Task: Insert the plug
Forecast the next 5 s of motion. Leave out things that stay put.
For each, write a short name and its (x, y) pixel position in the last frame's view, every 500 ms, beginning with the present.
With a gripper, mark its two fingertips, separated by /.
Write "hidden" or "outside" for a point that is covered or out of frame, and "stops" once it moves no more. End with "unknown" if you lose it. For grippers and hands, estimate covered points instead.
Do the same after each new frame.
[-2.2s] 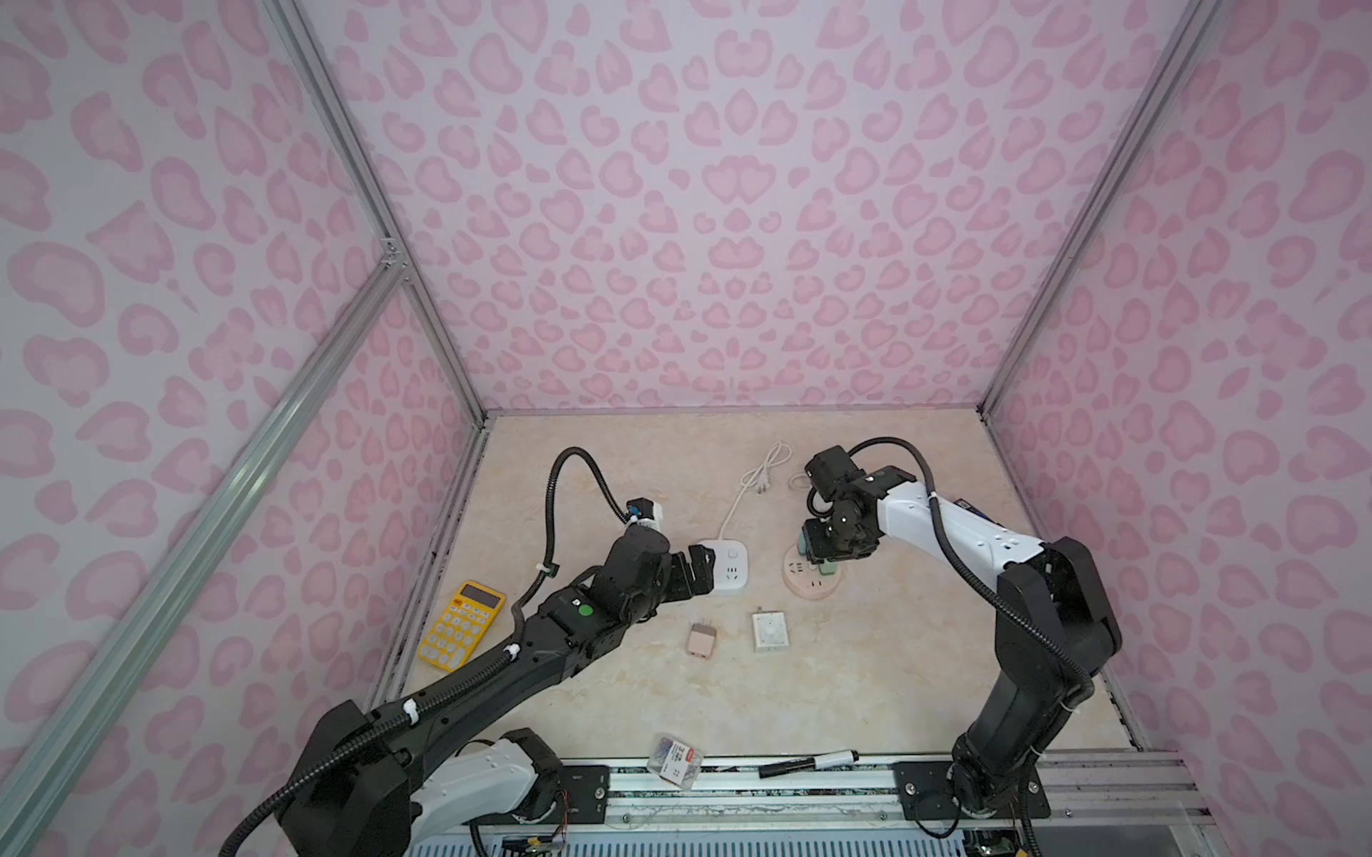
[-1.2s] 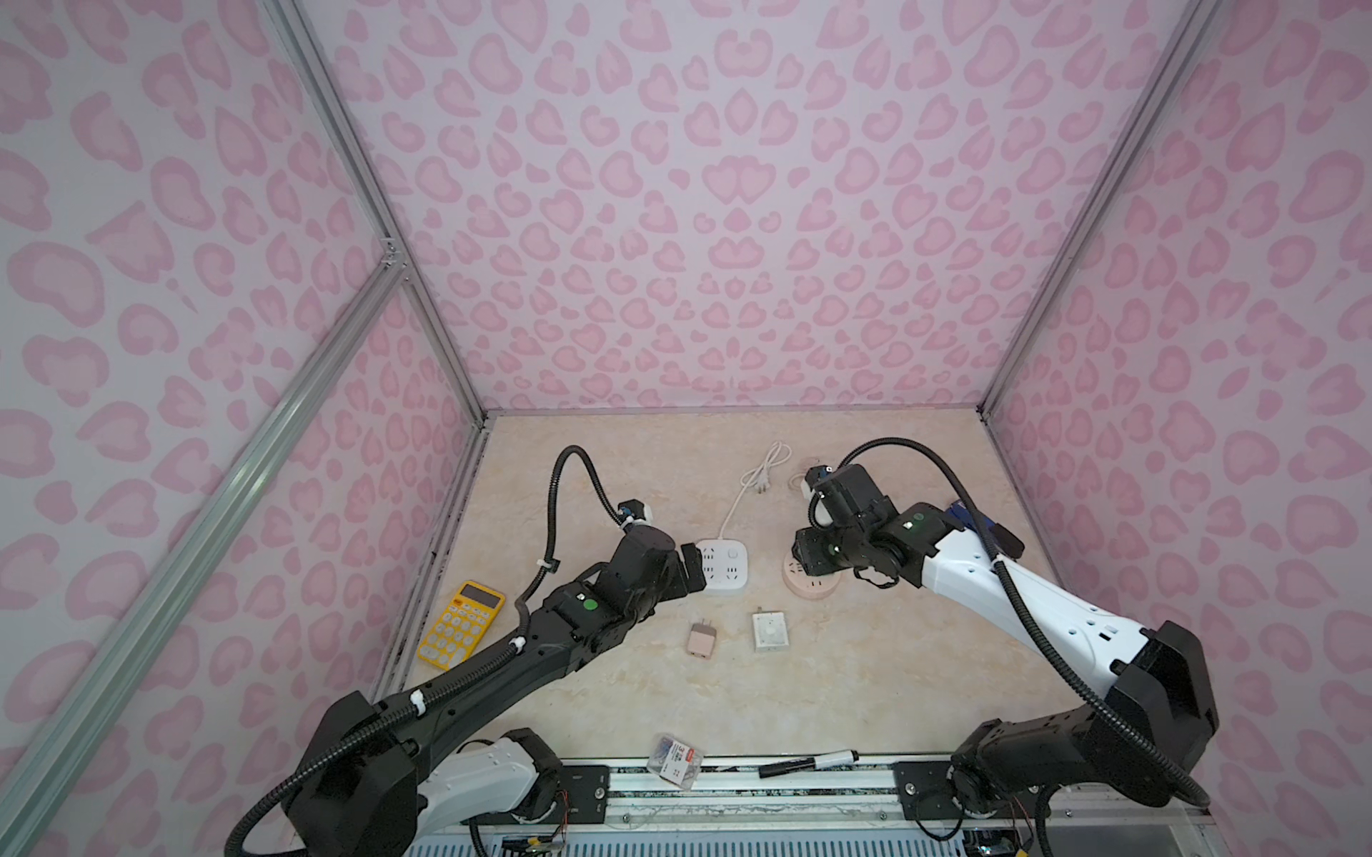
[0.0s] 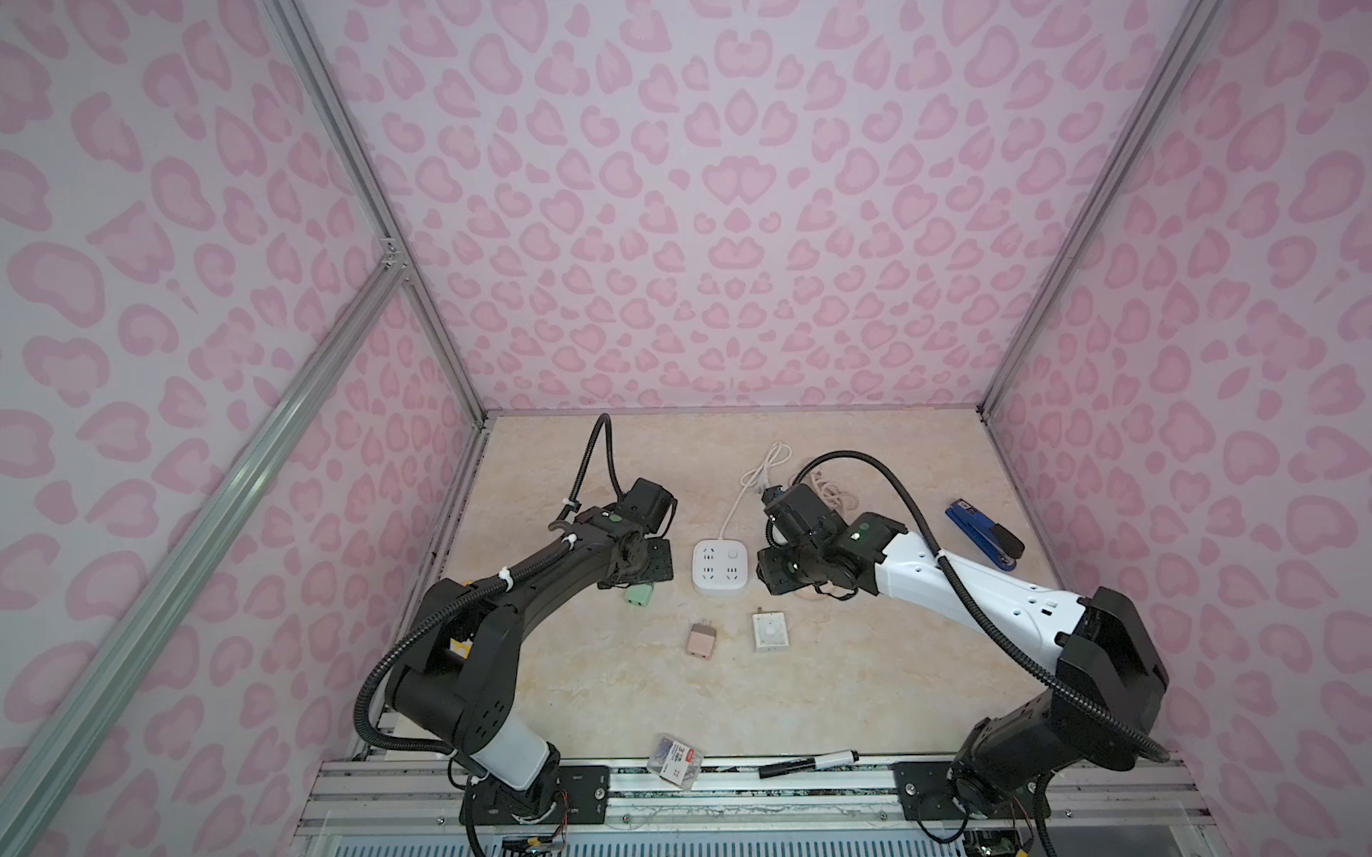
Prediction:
green plug: (639, 593) (639, 593) (641, 593) (643, 593) (643, 593) hidden hidden (693, 498) (700, 503) stops
robot's left gripper: (619, 573)/(661, 568) (624, 584)/(660, 580) (631, 588)/(661, 584) (634, 590)/(657, 587) (635, 583)/(658, 580) (646, 528)/(668, 517) (667, 506)/(682, 488) (679, 500)/(689, 480) (687, 506)/(695, 485) (693, 506)/(699, 486) (700, 501)/(705, 480)
robot's right gripper: (761, 572)/(786, 564) (764, 571)/(788, 563) (767, 571)/(791, 564) (771, 576)/(794, 569) (774, 572)/(796, 566) (765, 562)/(783, 556) (742, 552)/(758, 545) (739, 546)/(758, 538) (729, 537)/(756, 525) (709, 522)/(730, 511) (697, 510)/(717, 500)

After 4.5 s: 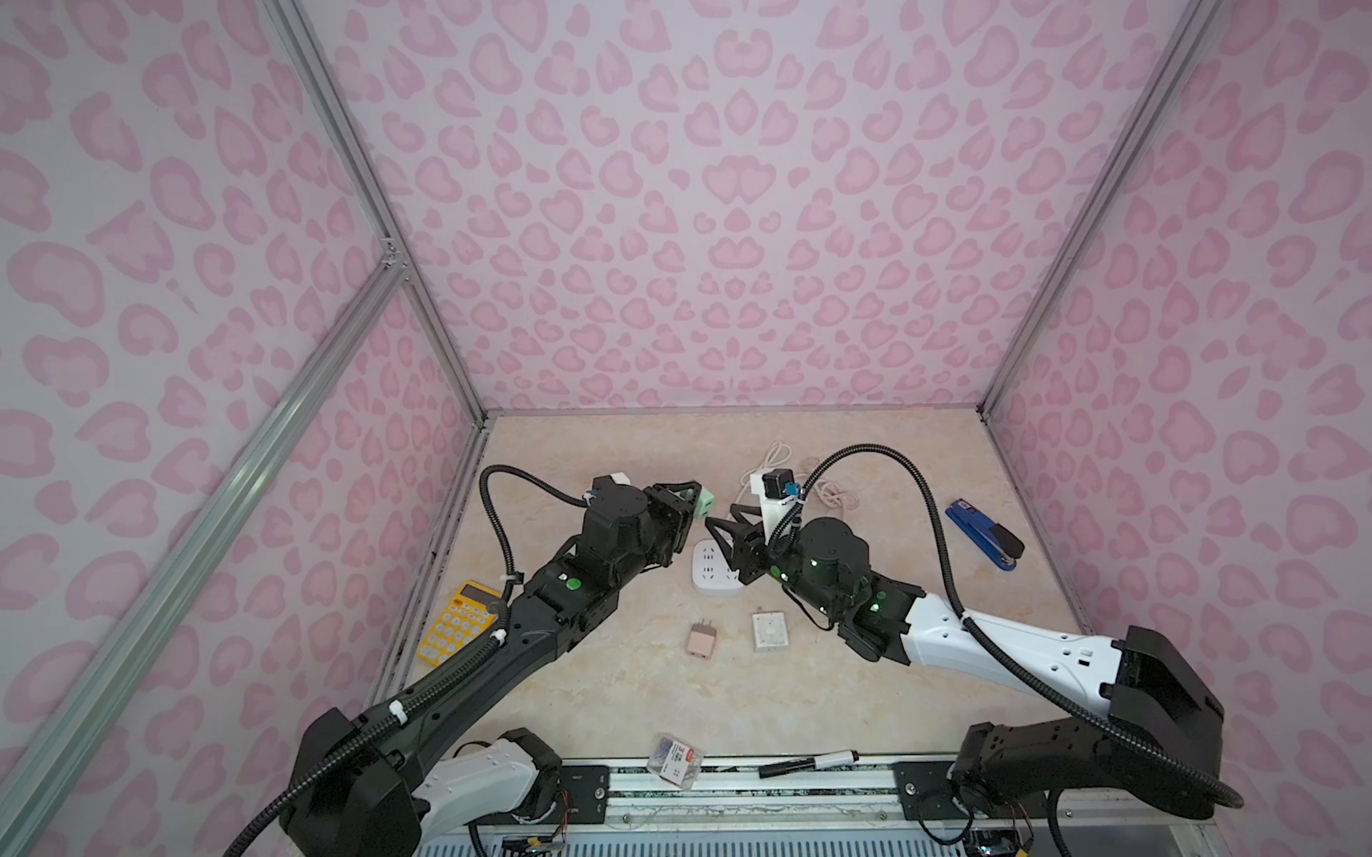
green plug: (703, 501) (708, 496) (710, 494) (710, 493) (711, 494) (721, 498) (765, 515) (795, 541) (797, 550) (800, 556) (802, 561)
robot's left gripper: (693, 506)/(699, 485) (700, 502)/(706, 481) (703, 502)/(708, 482) (704, 501)/(708, 481) (703, 502)/(707, 481) (674, 507)/(696, 469) (586, 539)/(629, 512) (594, 554)/(636, 529) (603, 551)/(645, 527) stops
robot's right gripper: (708, 520)/(729, 510) (697, 510)/(717, 500) (700, 503)/(715, 496) (698, 501)/(713, 494) (702, 498)/(707, 495) (708, 494)/(716, 491) (762, 522)/(771, 519) (795, 540)/(804, 537) (797, 548)/(807, 546) stops

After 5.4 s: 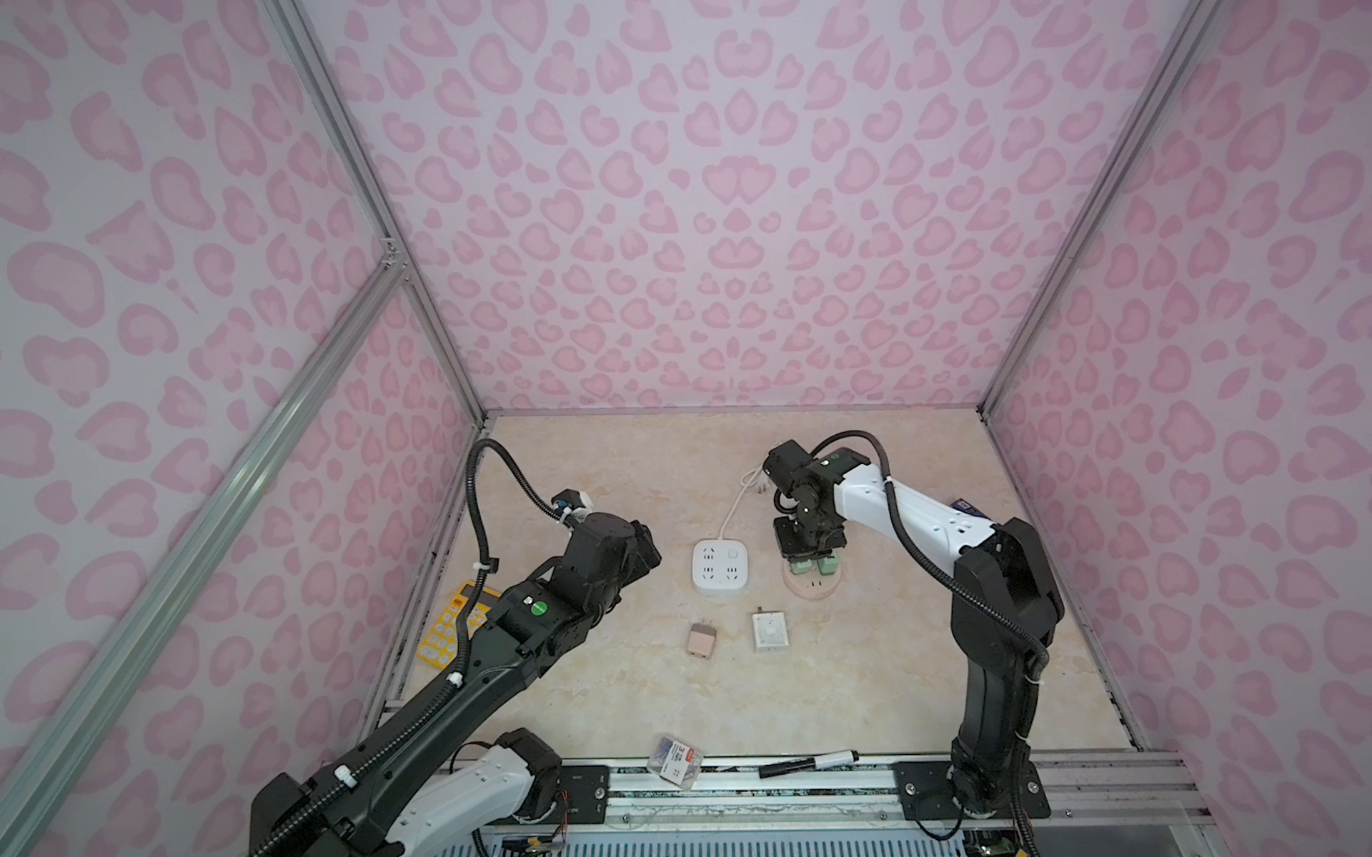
robot's left gripper: (606, 553)/(647, 529) (606, 553)/(648, 530) (607, 552)/(649, 530) (609, 554)/(650, 531) (610, 554)/(652, 532) (613, 552)/(654, 530) (616, 551)/(661, 528) (625, 563)/(673, 541) (604, 572)/(655, 549) (592, 577)/(643, 552) (580, 584)/(630, 558)
robot's right gripper: (796, 558)/(805, 557) (801, 562)/(810, 560) (800, 561)/(809, 560) (800, 562)/(808, 561) (799, 565)/(808, 563) (797, 553)/(814, 550) (803, 540)/(820, 537) (764, 557)/(807, 537) (735, 583)/(765, 570) (712, 600)/(754, 585) (683, 624)/(718, 608)

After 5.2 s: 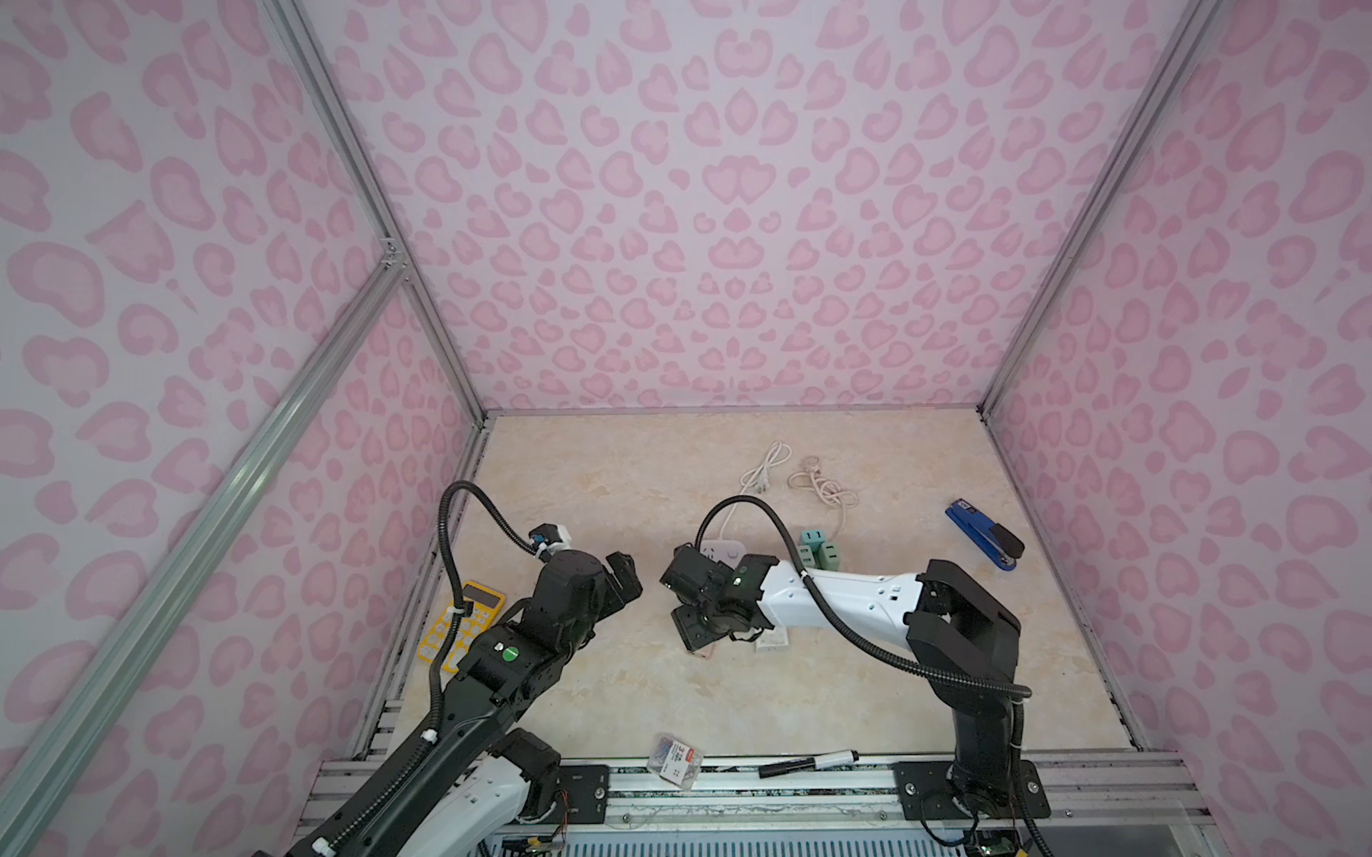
pink plug: (701, 641) hidden hidden hidden hidden (731, 615) (727, 614) (722, 612) (719, 610) (717, 607) (711, 601)
robot's left gripper: (581, 585)/(630, 559) (589, 584)/(638, 558) (592, 583)/(640, 557) (594, 584)/(642, 558) (595, 586)/(644, 561) (609, 592)/(654, 571) (674, 598)/(704, 585) (693, 601)/(716, 589) (704, 600)/(724, 591) stops
robot's right gripper: (684, 632)/(717, 616) (692, 646)/(722, 627) (701, 652)/(725, 636) (700, 649)/(719, 637) (702, 644)/(719, 634) (729, 624)/(745, 614) (729, 621)/(742, 607) (723, 619)/(735, 605) (717, 616)/(728, 601) stops

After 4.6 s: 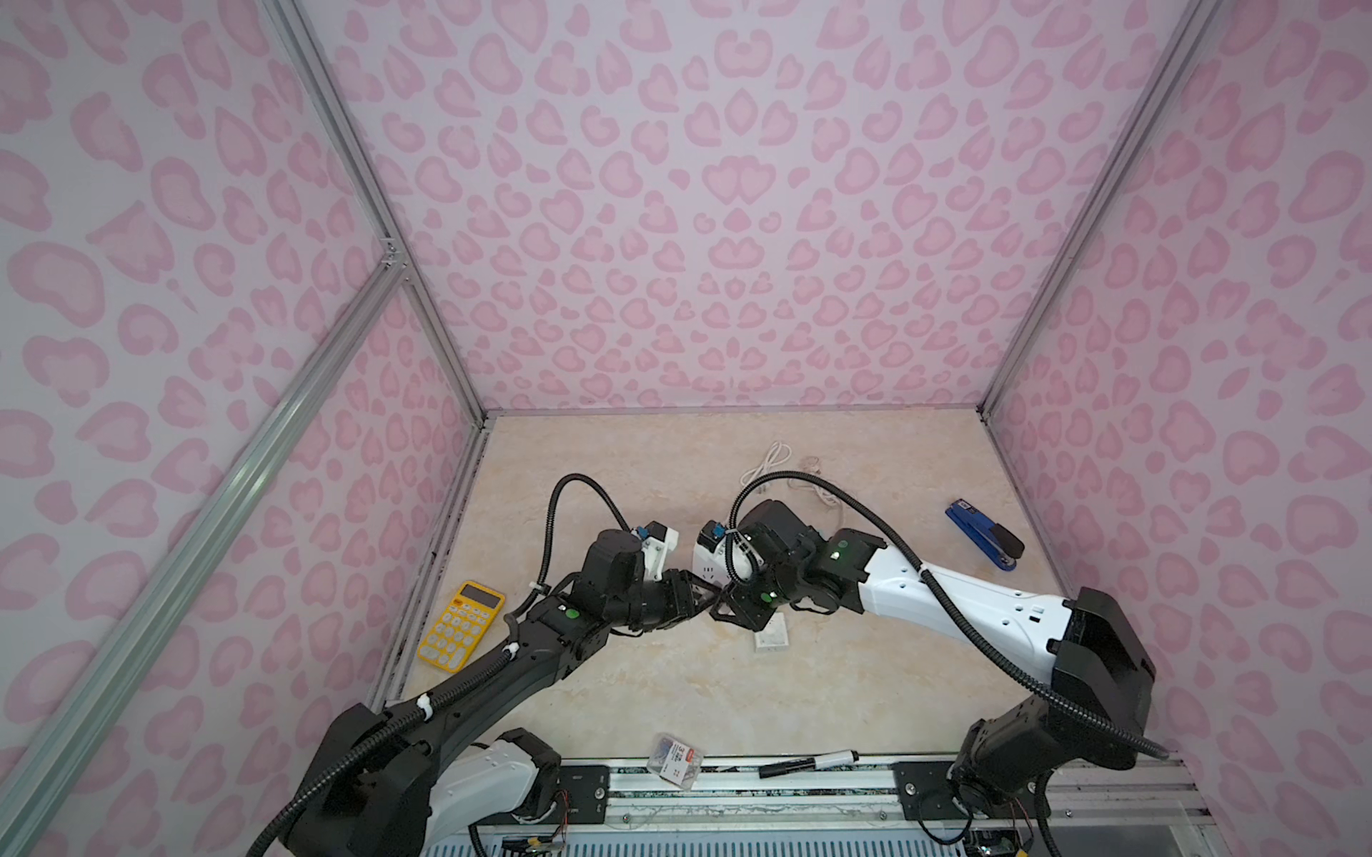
pink plug: (716, 606) (710, 600) (703, 576) (696, 545) (691, 537) (692, 530) (692, 527) (694, 533) (689, 521) (696, 523) (709, 537)
robot's left gripper: (709, 601)/(722, 595) (708, 598)/(718, 593) (689, 568)/(698, 561) (687, 551)/(688, 538) (685, 543)/(684, 529) (686, 540)/(684, 526) (686, 538)/(684, 525) (691, 543)/(689, 521) (594, 554)/(625, 520) (576, 575)/(617, 548) (573, 576)/(615, 552)
robot's right gripper: (714, 613)/(725, 598) (710, 613)/(722, 597) (713, 589)/(739, 560) (711, 557)/(732, 530) (703, 554)/(721, 527) (692, 547)/(705, 524) (685, 544)/(695, 526) (686, 547)/(695, 531) (683, 521)/(699, 512) (691, 516)/(710, 512) (702, 538)/(722, 536)

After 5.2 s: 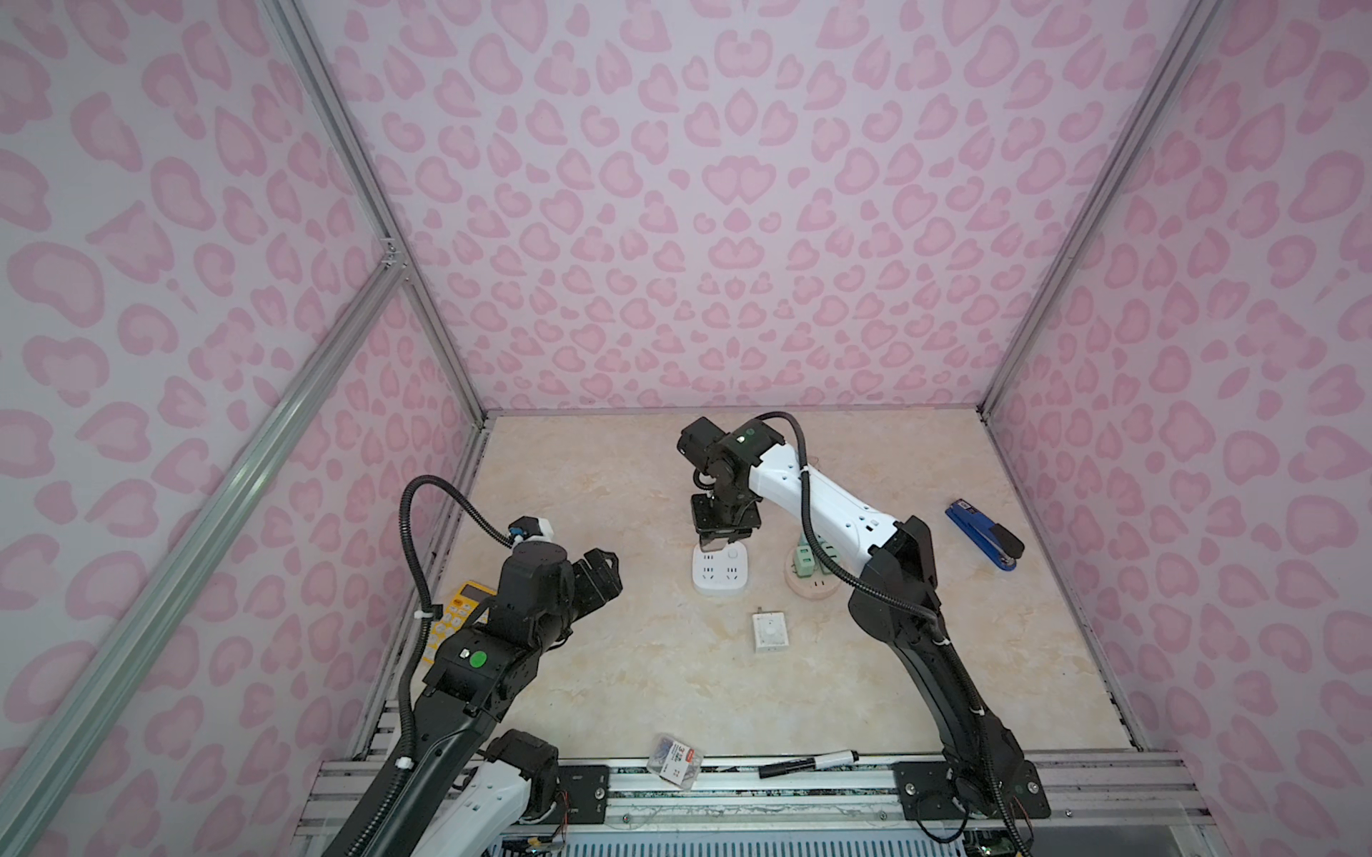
robot's left gripper: (572, 580)/(615, 557) (573, 585)/(615, 562) (572, 589)/(615, 566) (571, 589)/(614, 566) (571, 590)/(614, 567) (571, 591)/(614, 568) (577, 594)/(620, 572) (579, 595)/(622, 573) (579, 590)/(622, 567) (576, 580)/(625, 553) (606, 575)/(655, 553)
robot's right gripper: (704, 543)/(724, 541) (705, 548)/(724, 546) (702, 550)/(722, 549) (703, 552)/(723, 550) (702, 553)/(721, 550) (700, 556)/(719, 552) (700, 555)/(719, 551) (702, 554)/(720, 550) (692, 553)/(725, 545) (720, 563)/(752, 541) (759, 613)/(796, 590)

